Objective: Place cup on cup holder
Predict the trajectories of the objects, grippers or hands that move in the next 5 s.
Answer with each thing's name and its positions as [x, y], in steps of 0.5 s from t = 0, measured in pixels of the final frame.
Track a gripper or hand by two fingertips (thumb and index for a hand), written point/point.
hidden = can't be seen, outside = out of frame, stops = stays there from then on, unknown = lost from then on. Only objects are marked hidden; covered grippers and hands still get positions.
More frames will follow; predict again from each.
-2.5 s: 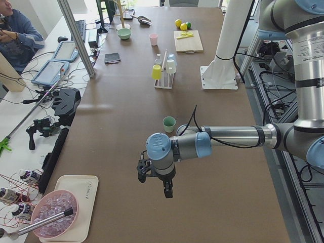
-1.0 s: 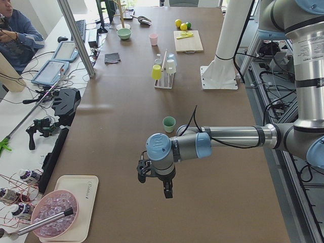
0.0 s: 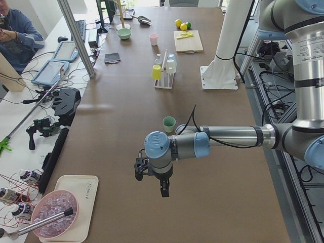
human hand on the right: [1, 29]/[0, 32] [1, 30]/[0, 33] [1, 30]/[0, 33] [2, 26]/[0, 29] [2, 17]/[0, 18] [1, 13]/[0, 14] [1, 13]/[0, 15] [1, 18]/[0, 20] [2, 27]/[0, 29] [1, 29]/[0, 32] [1, 30]/[0, 33]
robot's left gripper: [167, 193]/[166, 173] [165, 192]/[165, 173] [165, 189]/[165, 170] [164, 188]/[164, 169] [163, 188]/[163, 168] [158, 184]/[158, 165] [155, 176]/[157, 158] [156, 168]/[160, 152] [155, 155]/[160, 141] [153, 143]/[158, 131] [156, 131]/[162, 120]
robot's right gripper: [163, 6]/[164, 2] [163, 6]/[164, 2] [162, 6]/[163, 2] [155, 7]/[155, 3] [149, 17]/[148, 12] [146, 23]/[145, 19] [145, 31]/[144, 26] [145, 34]/[143, 29] [145, 37]/[143, 32] [148, 42]/[146, 36] [148, 44]/[146, 38]

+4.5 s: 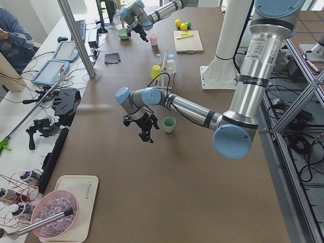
robot's left gripper: [153, 142]/[158, 130] [156, 130]/[162, 119] [161, 127]/[168, 117] [161, 128]/[168, 118] [163, 128]/[171, 119] [164, 130]/[173, 121] [166, 131]/[174, 123] stops
robot's right gripper: [148, 42]/[147, 36] [148, 44]/[146, 38] [148, 44]/[146, 38] [151, 44]/[148, 39] [152, 45]/[149, 40] [153, 45]/[149, 40] [154, 44]/[151, 39] [155, 44]/[152, 39] stops

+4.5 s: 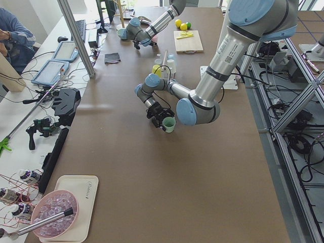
green cup: [169, 124] [169, 124] [169, 124] [170, 125] [170, 124] [167, 122] [163, 120] [160, 117] [158, 107] [156, 96] [156, 76]
pink cup: [153, 39] [153, 38] [152, 37] [149, 32] [145, 25] [143, 28] [142, 32] [141, 35] [140, 35] [140, 34] [144, 36]
robot's left gripper: [166, 131]/[176, 124] [166, 131]/[176, 124] [166, 131]/[176, 124] [167, 132]/[177, 125] [168, 132]/[177, 125] [170, 132]/[177, 127] [168, 131]/[176, 126] [157, 126]/[164, 120] [155, 119]/[163, 113] [151, 101]/[158, 96] [149, 82]/[157, 77]
robot's right gripper: [157, 44]/[153, 39] [157, 44]/[154, 39] [156, 42]/[153, 38] [151, 38]/[149, 34] [145, 30]/[143, 26] [147, 28]/[143, 24] [149, 32]/[144, 29] [144, 39]/[139, 36] [140, 39]/[135, 37] [142, 37]/[136, 35] [146, 35]/[140, 34]

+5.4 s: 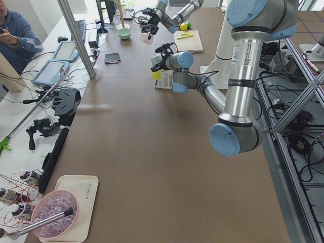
green cup: [156, 61] [162, 61] [167, 61] [172, 61] [172, 61] [171, 60] [169, 61] [168, 62] [167, 63] [168, 68] [169, 73]
pink cup: [147, 38] [150, 41] [153, 44] [156, 46] [156, 47] [156, 47] [156, 47] [155, 49] [155, 50] [157, 51] [158, 52]
robot's left gripper: [152, 69]/[160, 65] [164, 67]/[171, 62] [170, 68]/[175, 63] [168, 66]/[173, 61] [167, 66]/[172, 61] [166, 66]/[171, 61] [164, 66]/[169, 60] [162, 68]/[167, 62] [162, 68]/[167, 62] [163, 68]/[167, 63] [163, 69]/[169, 62]
robot's right gripper: [148, 40]/[142, 39] [152, 40]/[145, 41] [154, 42]/[148, 43] [157, 46]/[150, 47] [160, 49]/[153, 50] [160, 49]/[152, 50] [157, 46]/[150, 47] [156, 48]/[149, 49] [157, 51]/[150, 52] [160, 52]/[153, 54] [161, 51]/[154, 53]

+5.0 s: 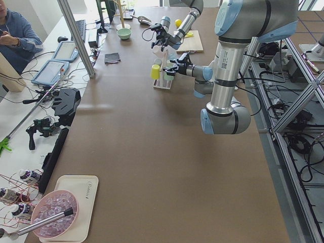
human hand on the right: [4, 32]/[0, 36] [4, 32]/[0, 36] [4, 32]/[0, 36] [4, 31]/[0, 35] [3, 30]/[0, 33] [3, 29]/[0, 32] [3, 28]/[0, 31] [3, 15]/[0, 14] [3, 5]/[0, 2] stops
robot's left gripper: [163, 69]/[169, 62] [163, 67]/[169, 59] [162, 64]/[170, 57] [150, 70]/[160, 65] [139, 87]/[148, 80] [134, 115]/[140, 105] [137, 148]/[140, 133] [151, 167]/[151, 149] [159, 173]/[158, 155] [161, 175]/[160, 157] [165, 178]/[164, 159]
robot's right gripper: [161, 52]/[154, 53] [161, 51]/[154, 53] [161, 49]/[153, 51] [161, 47]/[151, 49] [148, 41]/[139, 42] [135, 40]/[129, 38] [134, 37]/[132, 33] [137, 30]/[136, 24] [145, 20]/[145, 14] [152, 10]/[153, 6] [158, 9]/[159, 5]

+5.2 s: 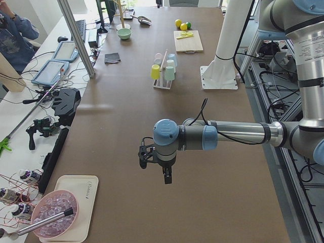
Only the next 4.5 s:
human hand on the right: [3, 5]/[0, 3] [3, 5]/[0, 2] [3, 4]/[0, 1] [3, 3]/[0, 1] [3, 2]/[0, 0] [4, 2]/[0, 1] [5, 11]/[1, 10] [7, 27]/[2, 30] [10, 42]/[7, 47] [15, 55]/[15, 61]
robot's left gripper: [167, 180]/[166, 161] [169, 182]/[167, 163] [169, 183]/[167, 164] [169, 184]/[166, 164] [169, 184]/[166, 165] [169, 186]/[166, 166] [169, 186]/[166, 167] [167, 188]/[164, 168] [165, 189]/[162, 169] [162, 188]/[160, 168]

